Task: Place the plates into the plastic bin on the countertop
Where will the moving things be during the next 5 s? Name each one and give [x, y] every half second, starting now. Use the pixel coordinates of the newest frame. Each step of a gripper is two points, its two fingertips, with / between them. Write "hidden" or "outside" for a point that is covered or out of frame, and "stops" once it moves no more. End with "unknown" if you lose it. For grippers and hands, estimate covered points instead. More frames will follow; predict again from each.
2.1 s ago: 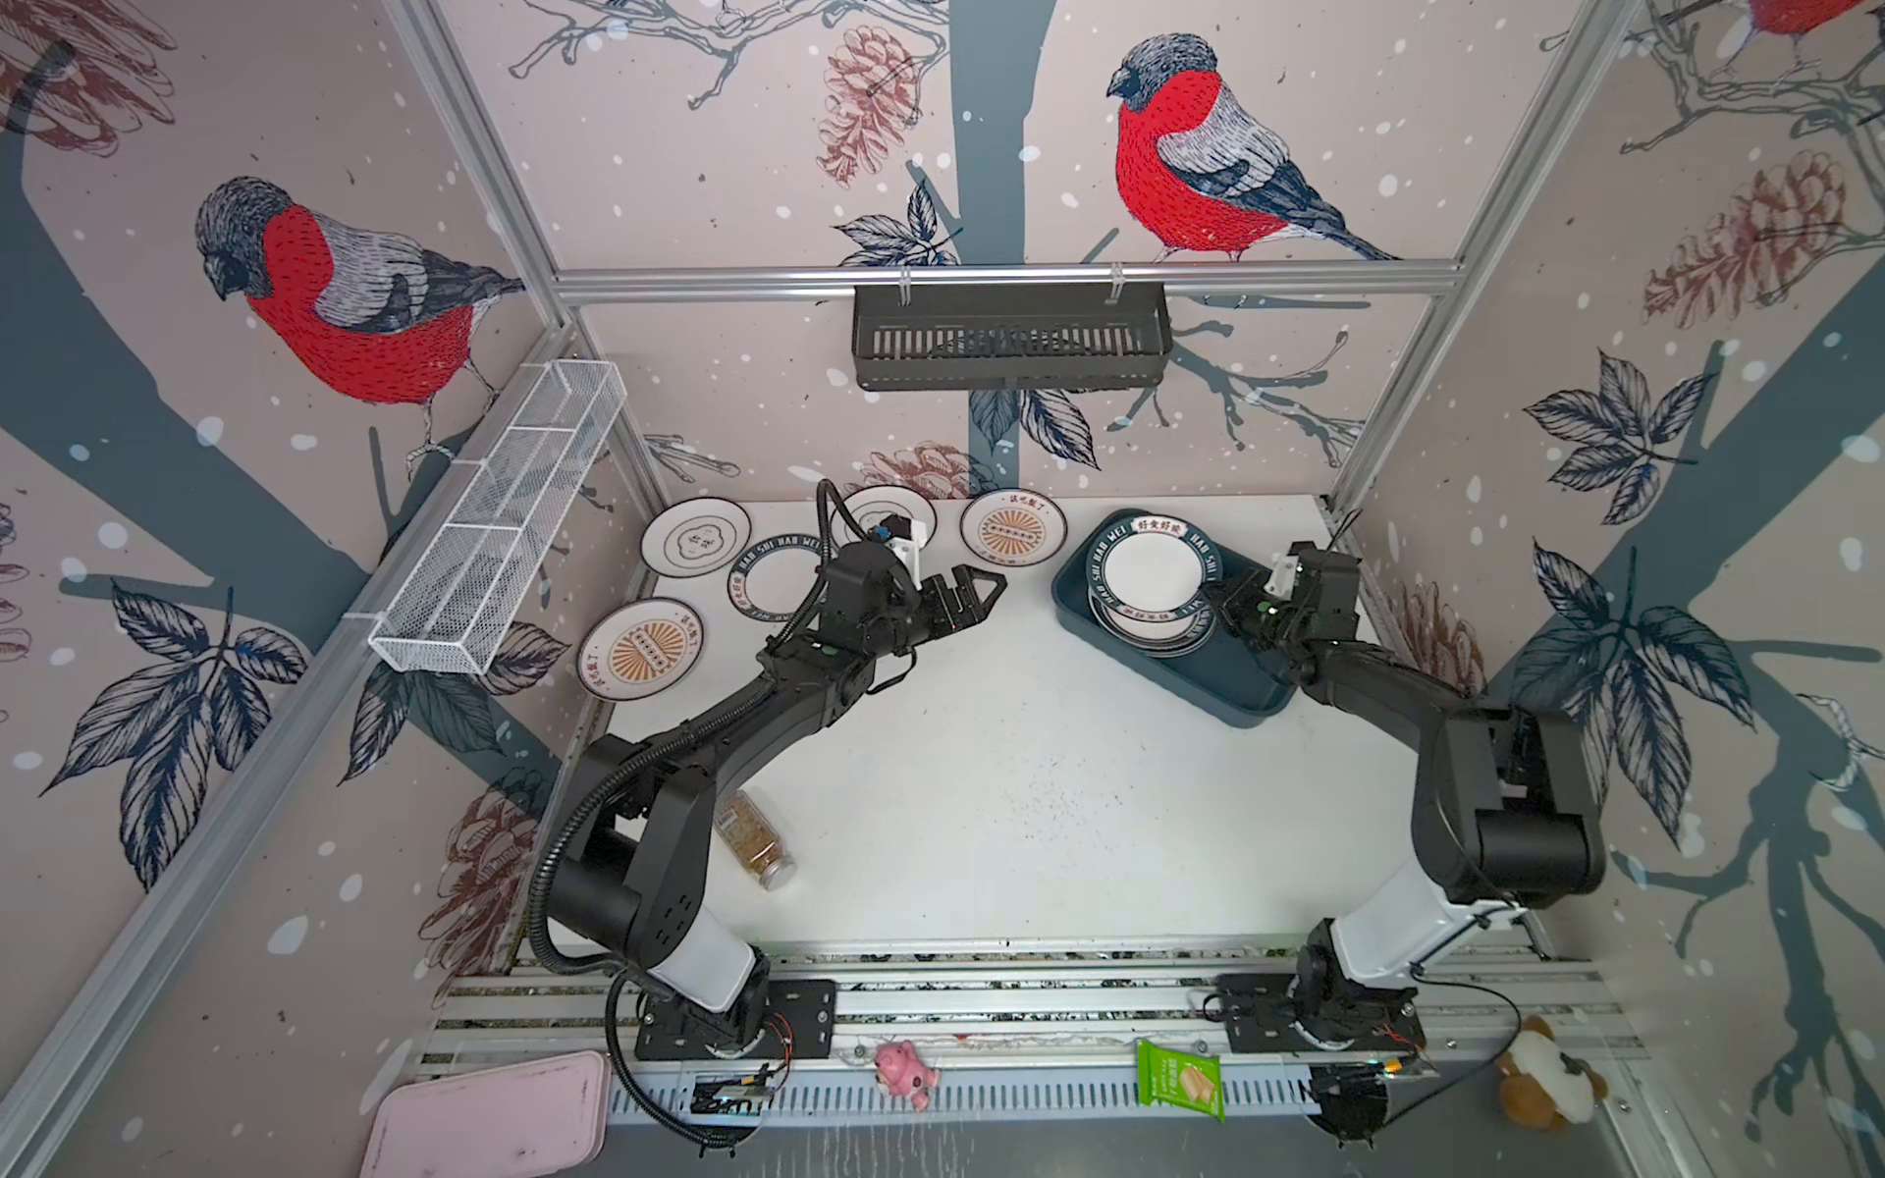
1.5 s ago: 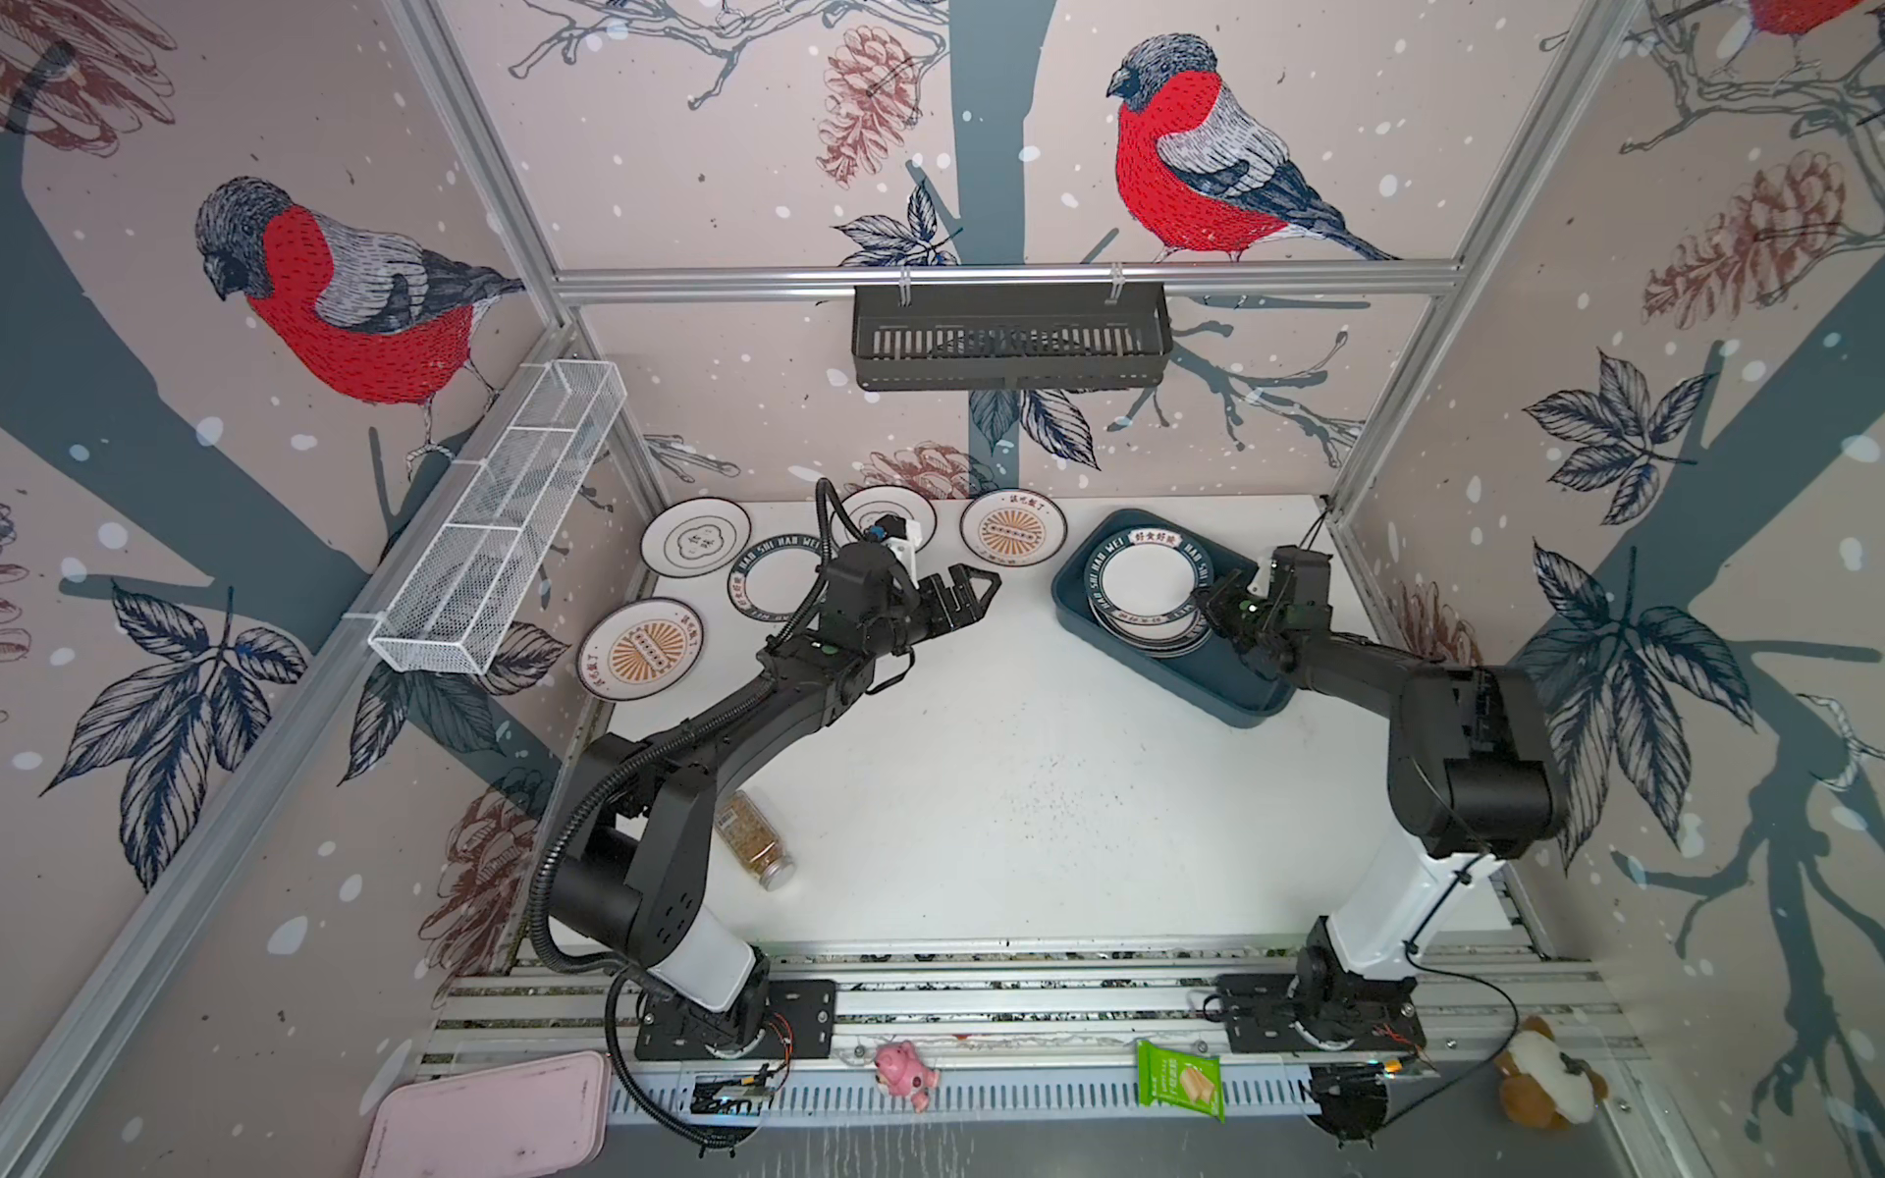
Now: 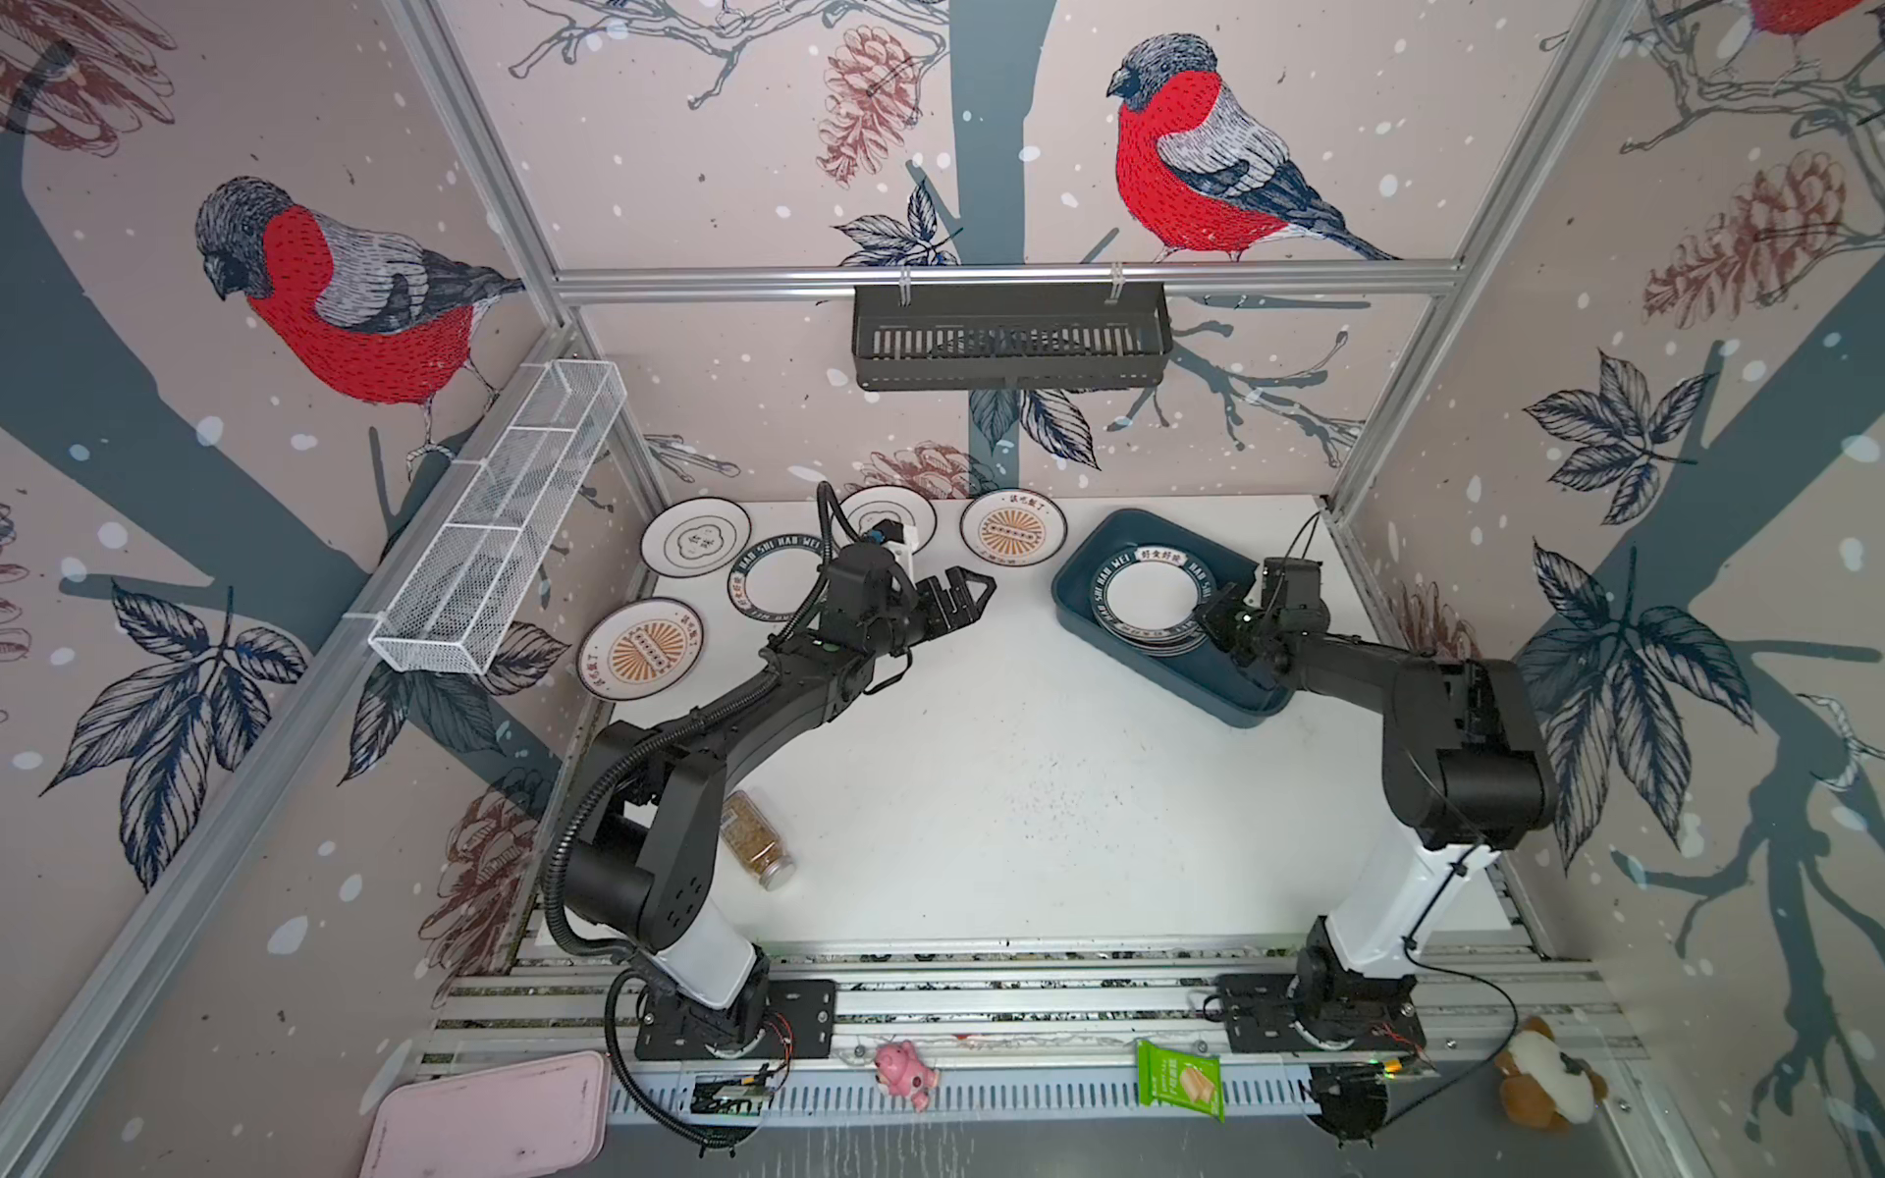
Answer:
left gripper: [993, 580]/[978, 613] [986, 586]/[972, 619] [972, 589]/[957, 624] [910, 598]/[901, 633] [822, 633]/[834, 669] [733, 668]/[747, 695] [655, 695]/[670, 715] [623, 692]/[637, 710] [620, 678]/[629, 698] [630, 666]/[636, 686] [635, 666]/[638, 682]
right gripper: [1196, 610]/[1196, 618] [1194, 605]/[1198, 623] [1190, 601]/[1205, 630] [1193, 562]/[1205, 598] [1137, 551]/[1149, 586] [1086, 557]/[1103, 589] [1045, 563]/[1065, 592] [1043, 565]/[1061, 593] [1039, 566]/[1059, 595] [1004, 568]/[1037, 598] [1006, 575]/[1039, 606]

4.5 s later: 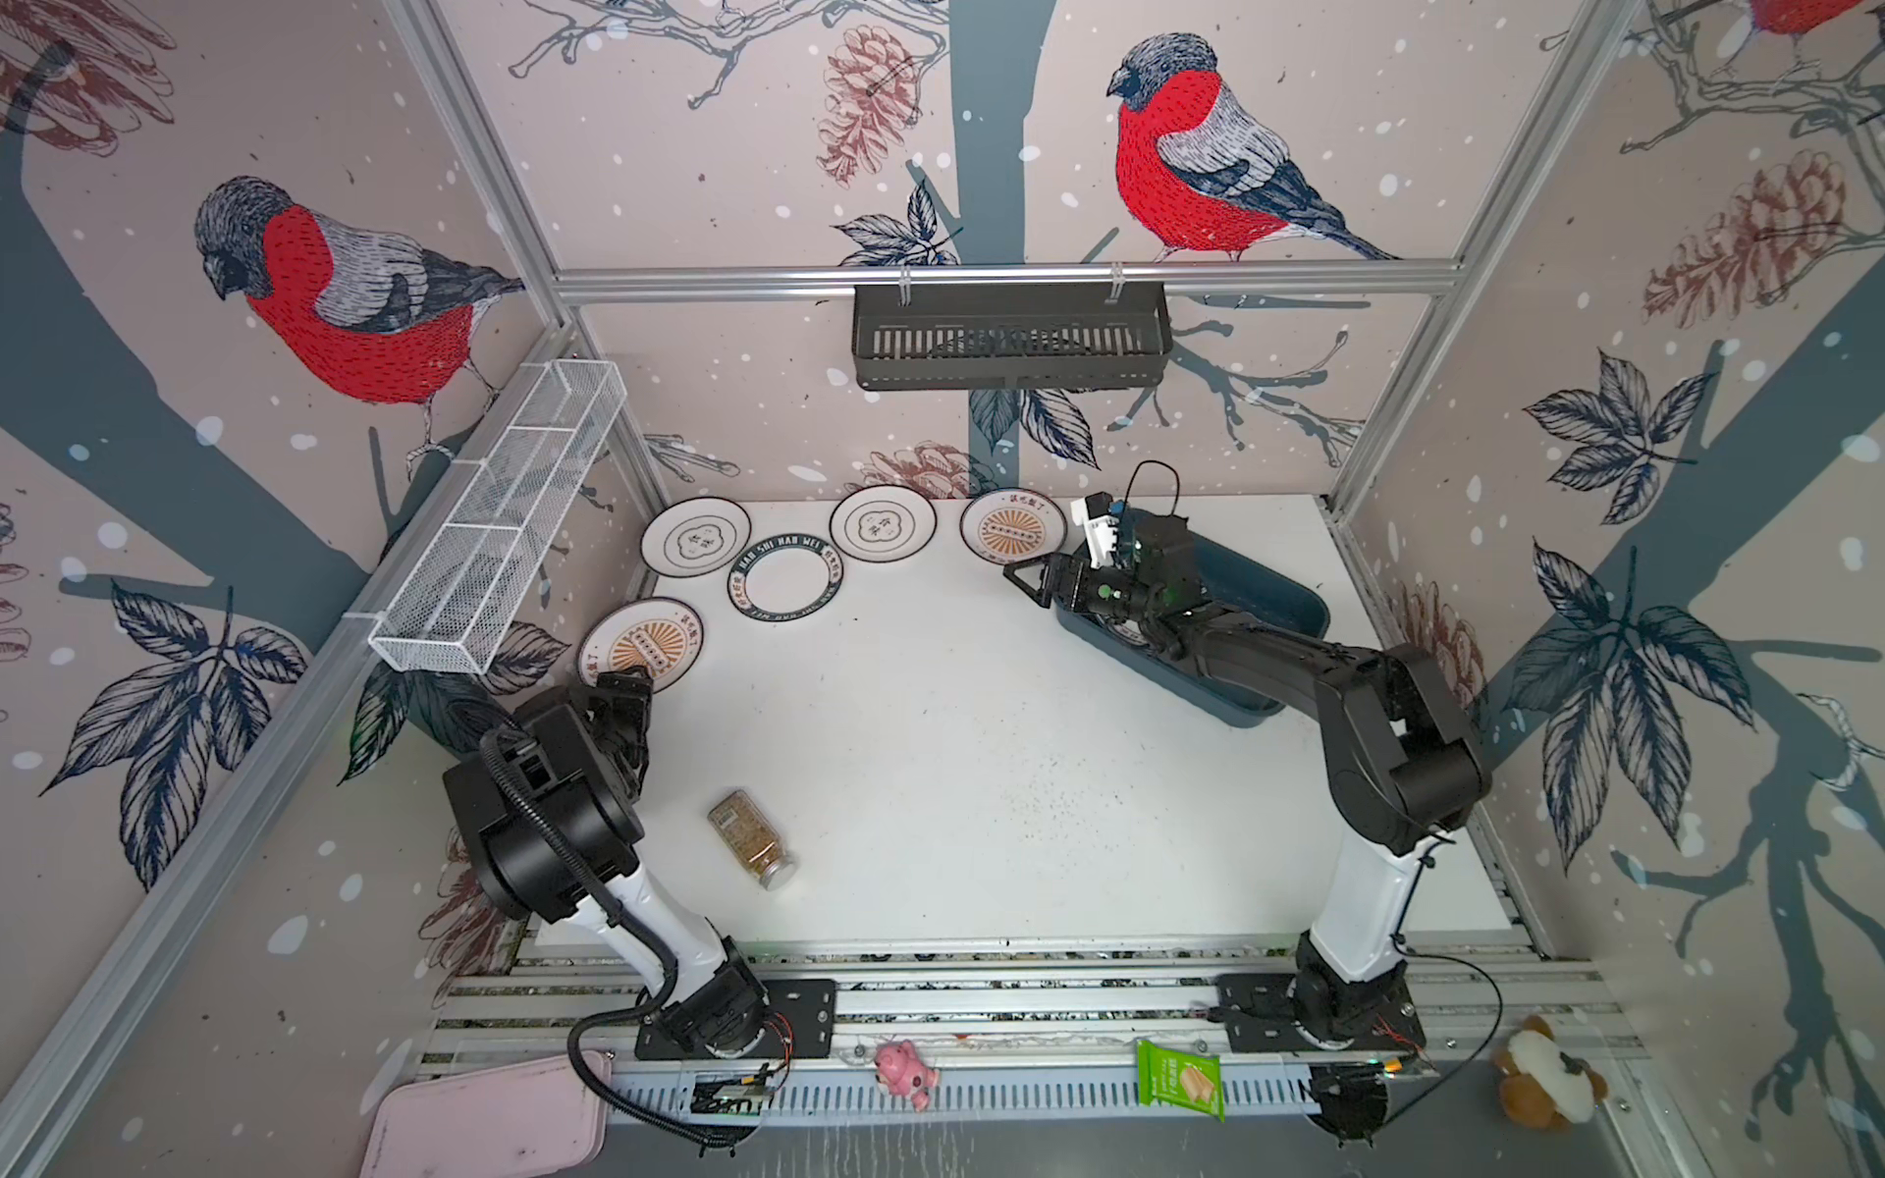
plate with orange sunburst pattern: [639, 648] [639, 648] [642, 645] [654, 639] [704, 610] [787, 597] [867, 586] [930, 586] [993, 586] [1010, 589] [1022, 589]
left gripper: [630, 666]/[636, 686] [635, 666]/[638, 682] [639, 674]/[642, 683] [648, 680]/[651, 689] [692, 657]/[695, 669] [764, 642]/[767, 654] [833, 629]/[836, 641] [891, 624]/[892, 634] [948, 618]/[948, 627] [966, 618]/[963, 630] [984, 607]/[972, 627]
right gripper: [1004, 568]/[1037, 598] [1006, 575]/[1039, 606] [1013, 577]/[1046, 610] [1049, 568]/[1069, 601] [1075, 577]/[1102, 613] [1087, 585]/[1111, 619] [1093, 592]/[1116, 624] [1078, 594]/[1102, 621] [1063, 595]/[1087, 618] [1057, 595]/[1072, 610] [1072, 595]/[1075, 604]

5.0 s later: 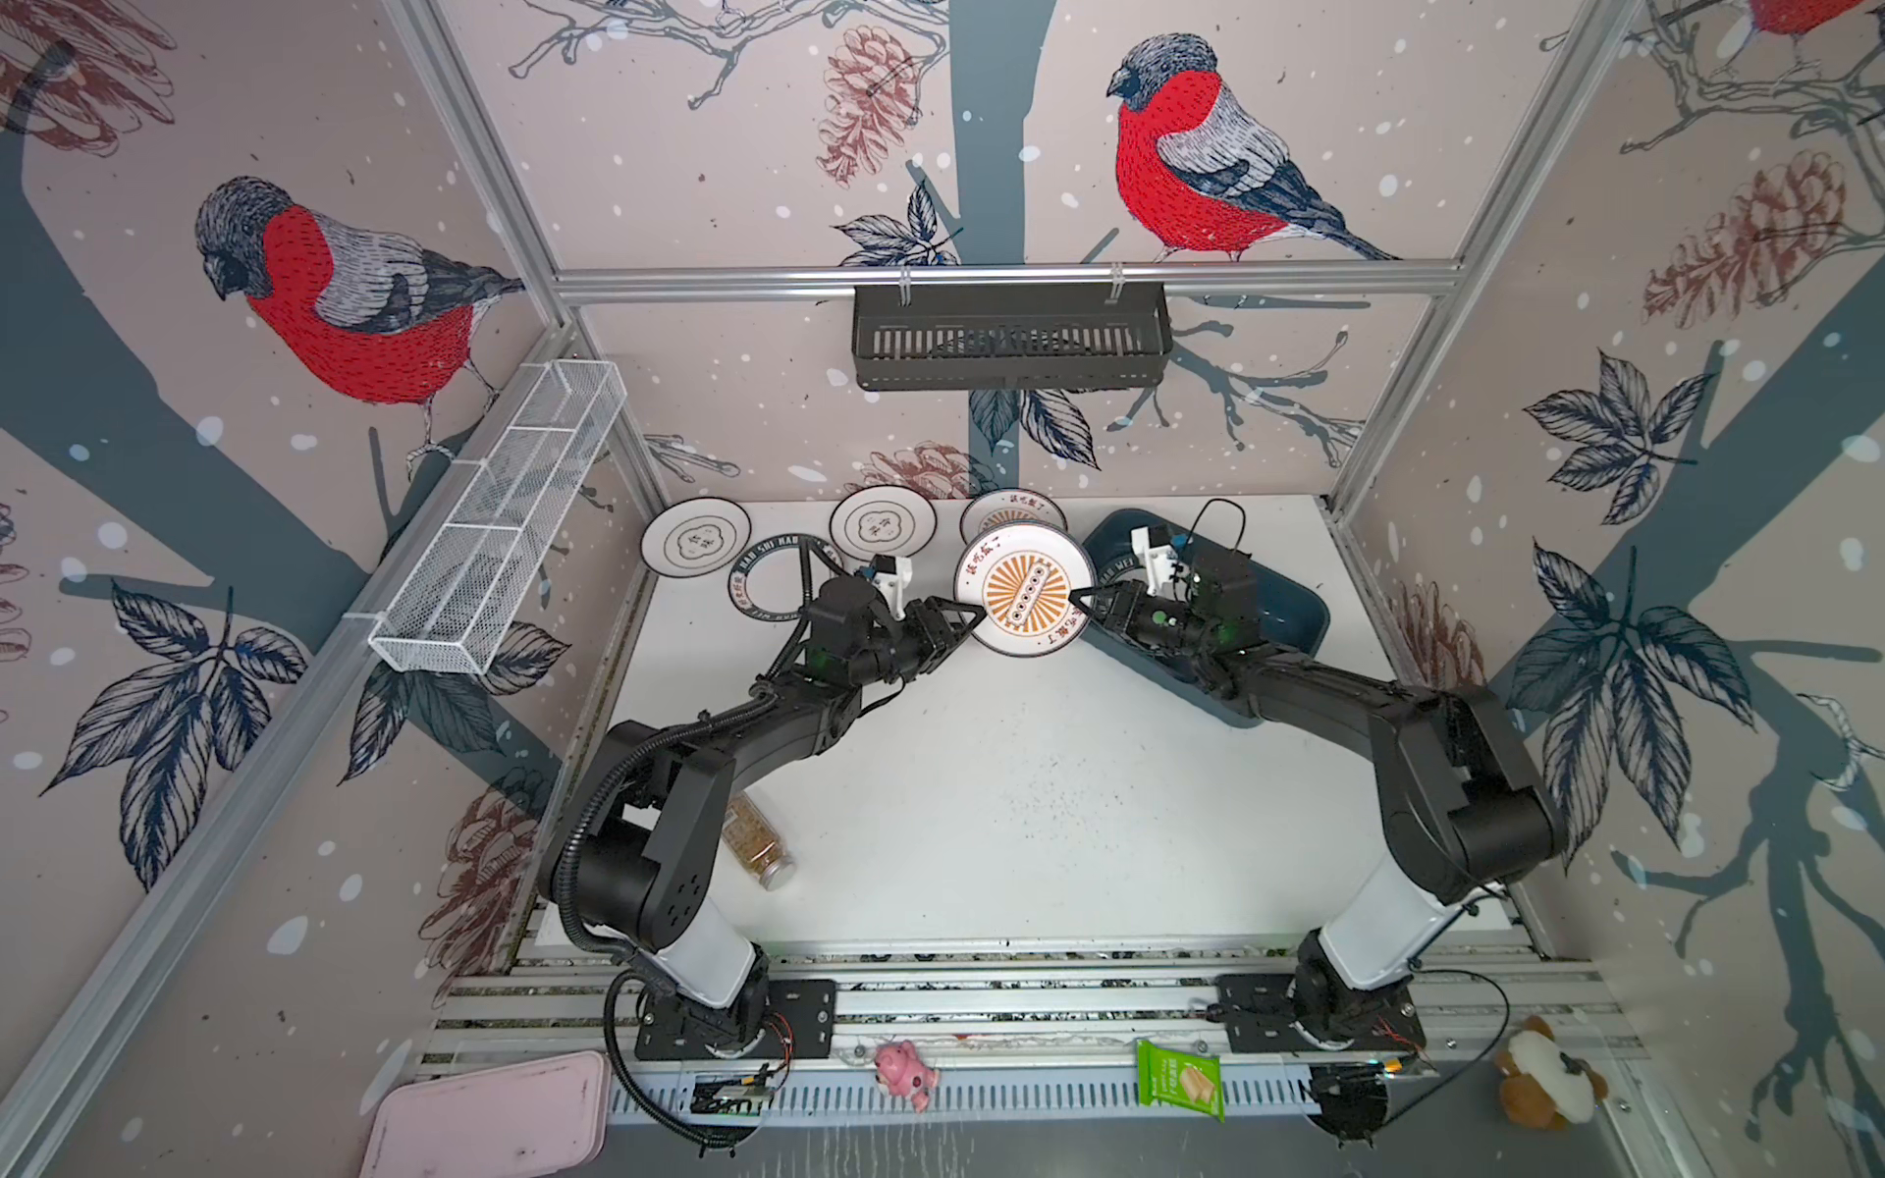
plate with orange sunburst pattern: [1022, 589] [1113, 572] [1152, 582] [1154, 590] stops
left gripper: [984, 607]/[972, 627] [1038, 602]/[1011, 644] [1056, 611]/[1026, 664] [1050, 615]/[1020, 670] [1046, 613]/[1017, 671] [1043, 613]/[1016, 671] [1017, 615]/[996, 669] [942, 605]/[936, 653] [834, 599]/[843, 631] [788, 590]/[796, 613] [778, 587]/[783, 606]
right gripper: [1072, 595]/[1075, 604] [1156, 585]/[1158, 596] [1190, 596]/[1193, 608] [1190, 603]/[1193, 612] [1190, 606]/[1193, 615] [1185, 595]/[1205, 623] [1189, 580]/[1215, 619] [1167, 560]/[1191, 597] [1068, 560]/[1092, 593] [1034, 555]/[1060, 586] [1035, 560]/[1061, 586]

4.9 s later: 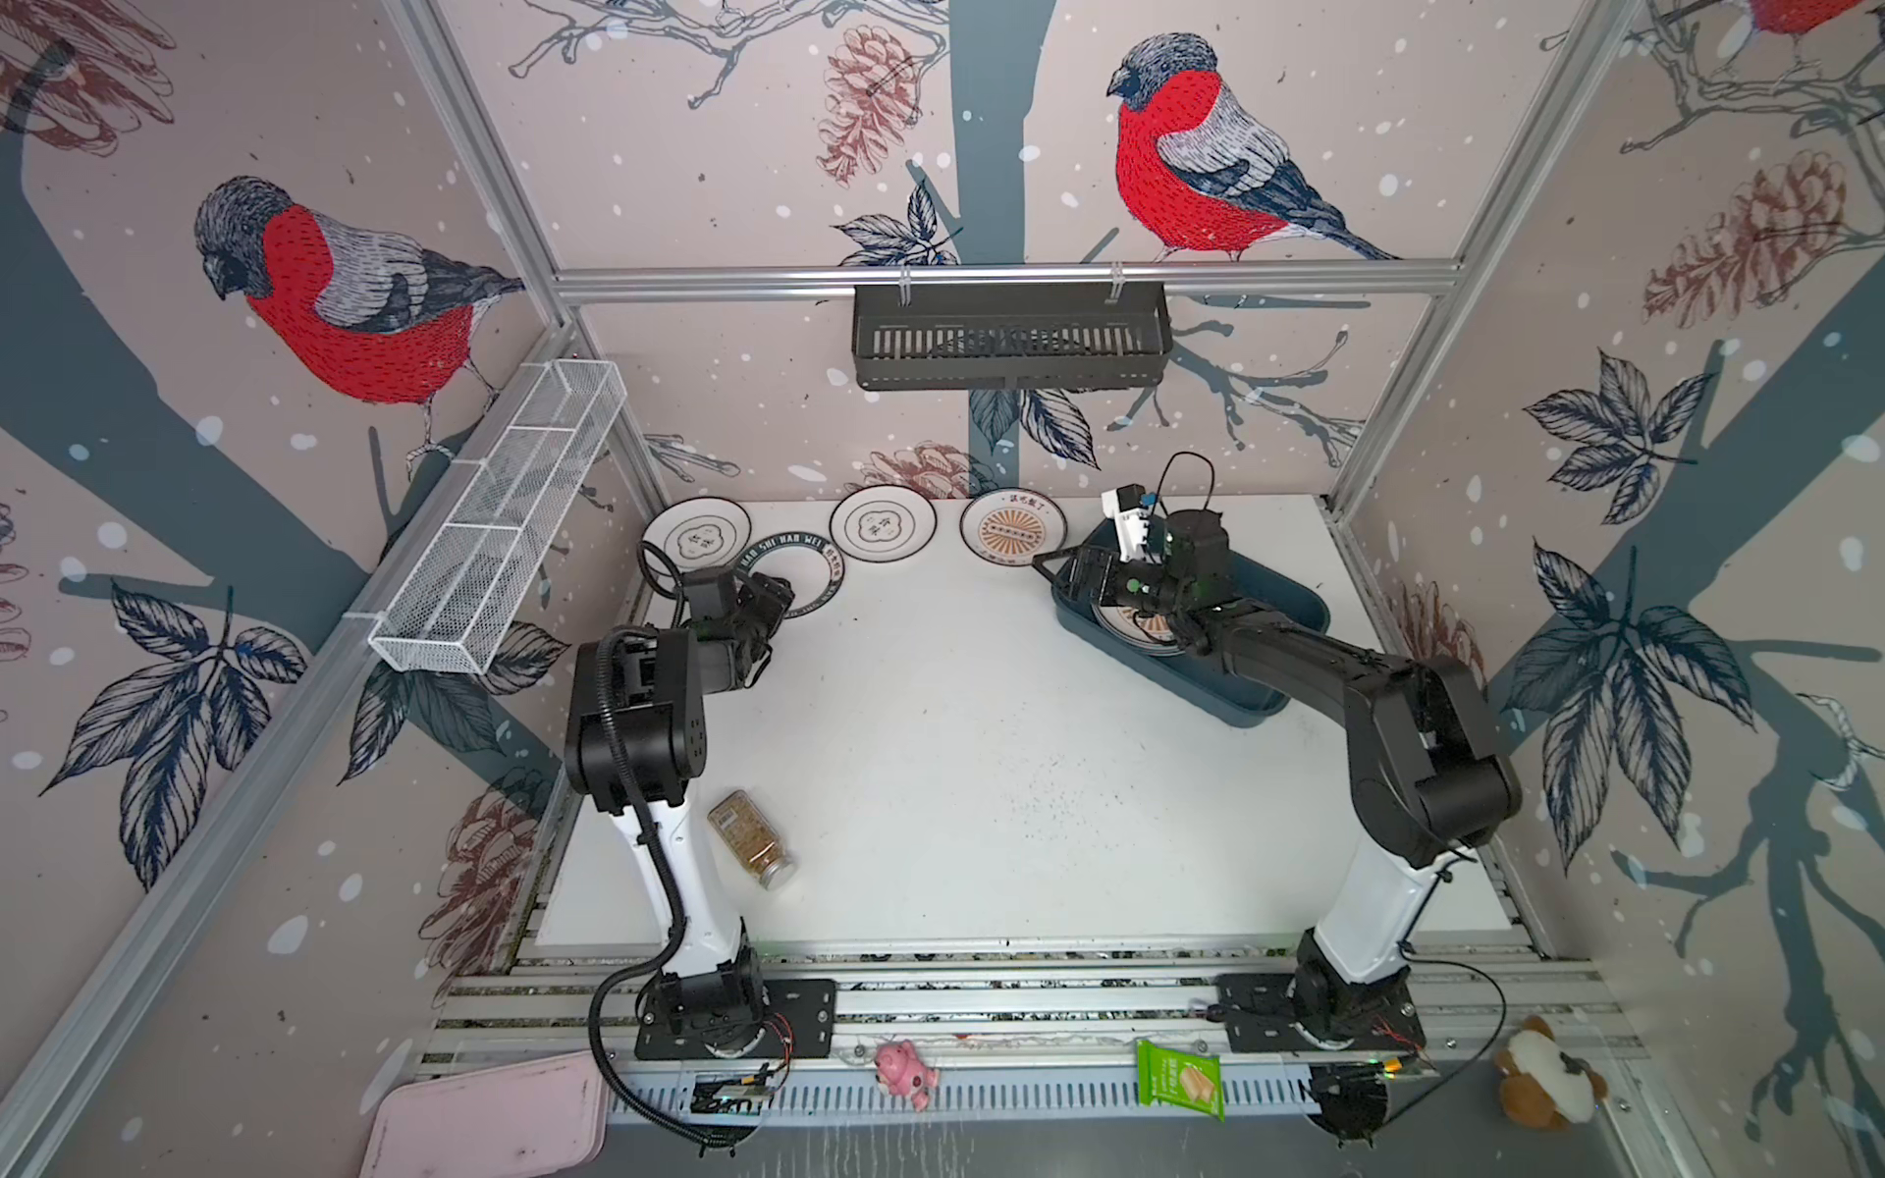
white plate with dark green lettered rim: [786, 574] [786, 574] [791, 593] [799, 600] [899, 586] [987, 583] [1007, 583] [1010, 583] [1027, 583] [1084, 573] [1133, 583]
left gripper: [781, 583]/[786, 604] [766, 603]/[769, 614] [760, 628]/[763, 637] [765, 636]/[768, 647] [849, 613]/[849, 625] [931, 607]/[931, 618] [951, 607]/[948, 618] [957, 607]/[951, 621] [961, 593]/[948, 623] [957, 592]/[941, 633] [942, 591]/[931, 638]
right gripper: [1034, 560]/[1060, 586] [1039, 560]/[1065, 586] [1056, 567]/[1080, 595] [1089, 585]/[1112, 619] [1096, 592]/[1119, 627] [1069, 598]/[1096, 630] [1060, 598]/[1084, 627] [1063, 598]/[1075, 613] [1084, 594]/[1090, 607] [1139, 586]/[1142, 598] [1186, 597]/[1189, 609]

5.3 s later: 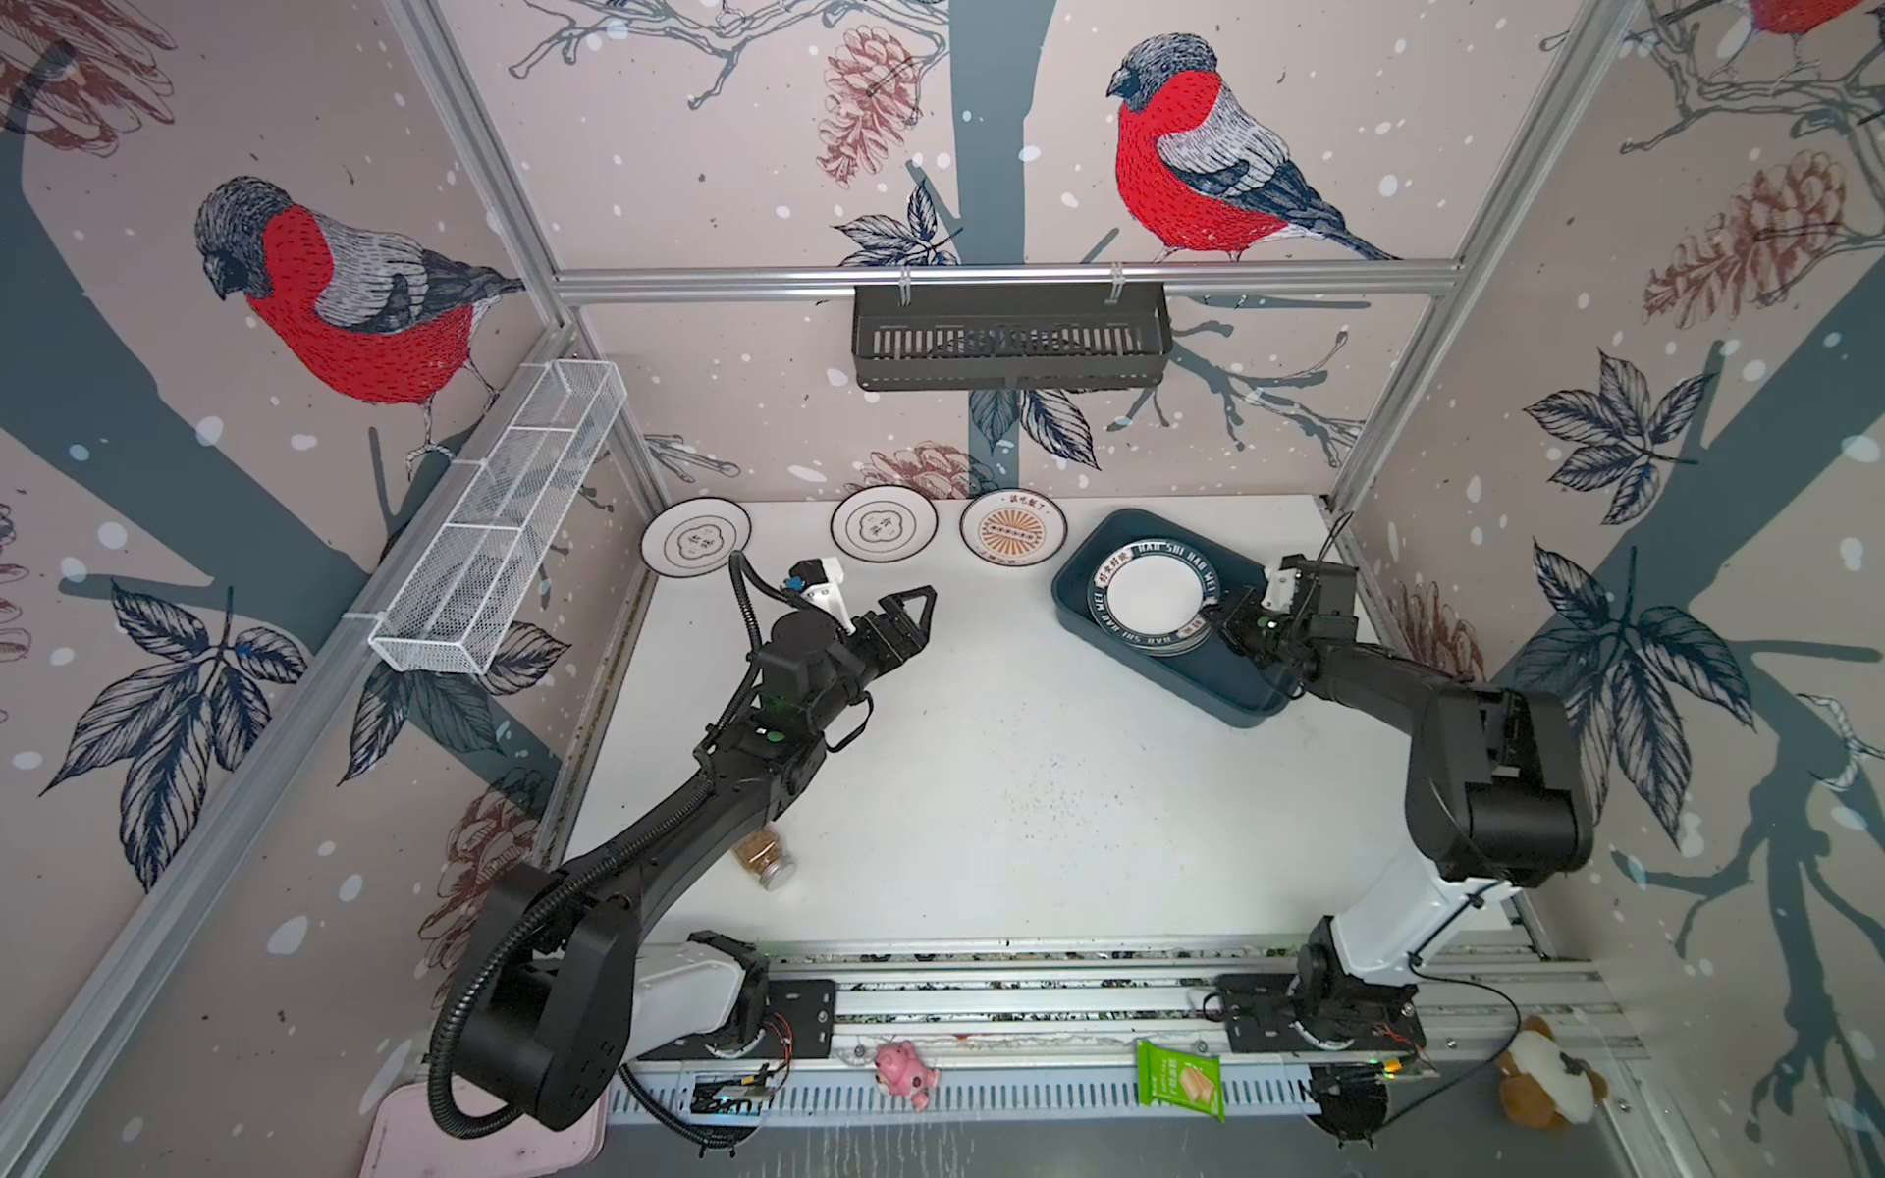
left gripper: [934, 589]/[925, 639] [939, 589]/[930, 637] [942, 587]/[934, 634] [926, 584]/[916, 633] [904, 593]/[895, 640] [877, 587]/[879, 624] [854, 544]/[866, 568] [855, 527]/[865, 547] [862, 522]/[869, 539] [857, 539]/[860, 548] [855, 544]/[858, 553]
right gripper: [1205, 607]/[1208, 618] [1200, 611]/[1205, 621] [1198, 606]/[1209, 625] [1209, 586]/[1224, 616] [1229, 569]/[1241, 604] [1257, 567]/[1260, 602] [1278, 570]/[1272, 605] [1273, 570]/[1268, 605] stops

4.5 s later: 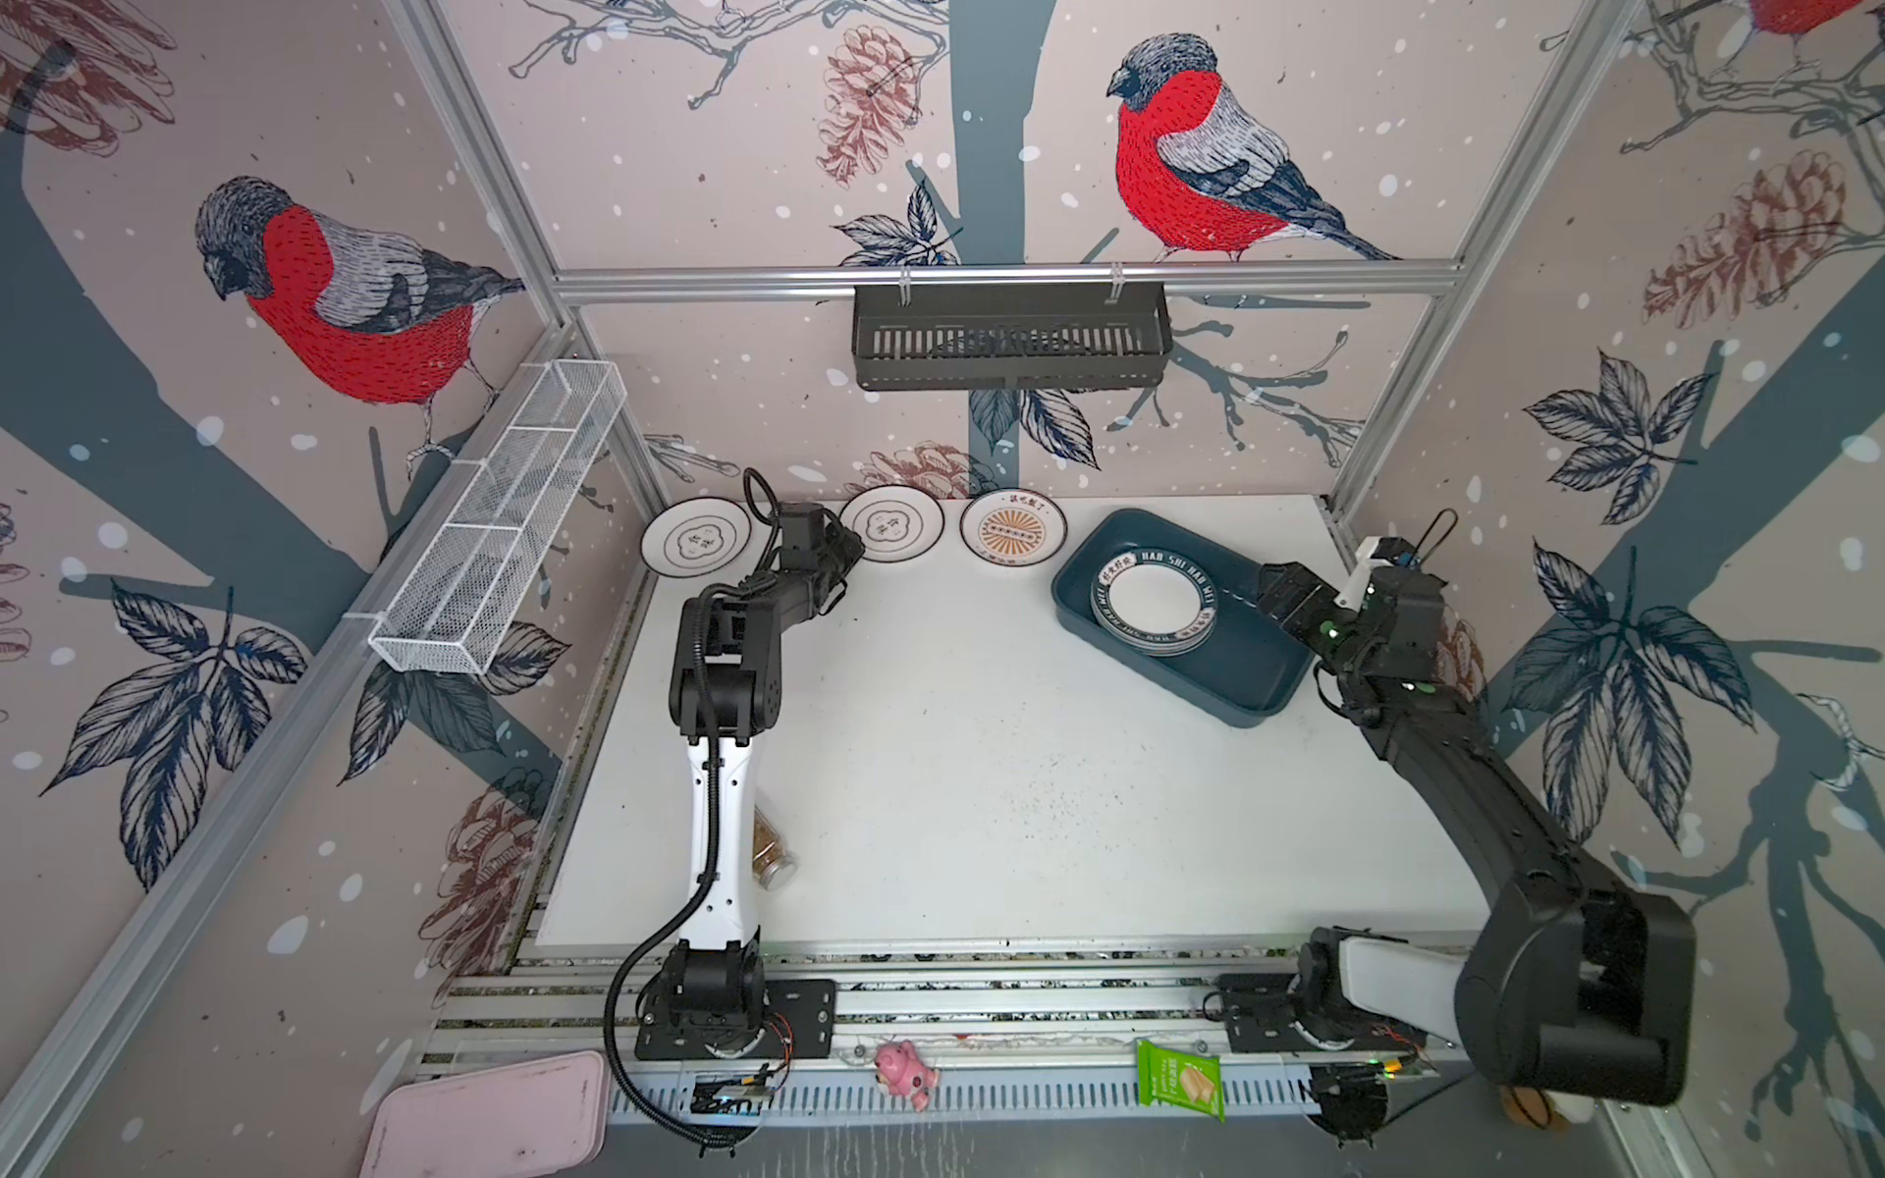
white plate with thin black rim: [890, 524] [893, 529] [895, 534] [889, 543] [884, 553] [881, 573] [881, 590] [897, 587] [912, 583] [926, 591] [927, 599]
left gripper: [857, 539]/[860, 548] [855, 544]/[858, 553] [853, 549]/[856, 558] [848, 558]/[851, 567] [843, 568]/[846, 577] [837, 593]/[840, 602] [835, 609]/[838, 618] [840, 597]/[841, 609] [850, 583]/[850, 595] [865, 586]/[865, 596] [866, 592]/[866, 601]
right gripper: [1264, 565]/[1260, 601] [1262, 567]/[1259, 601] [1260, 569]/[1257, 601] [1254, 572]/[1254, 604] [1252, 577]/[1252, 609] [1252, 580]/[1252, 612] [1243, 586]/[1246, 619] [1196, 577]/[1205, 613] [1140, 565]/[1157, 604] [1110, 568]/[1129, 606] [1059, 578]/[1085, 612]

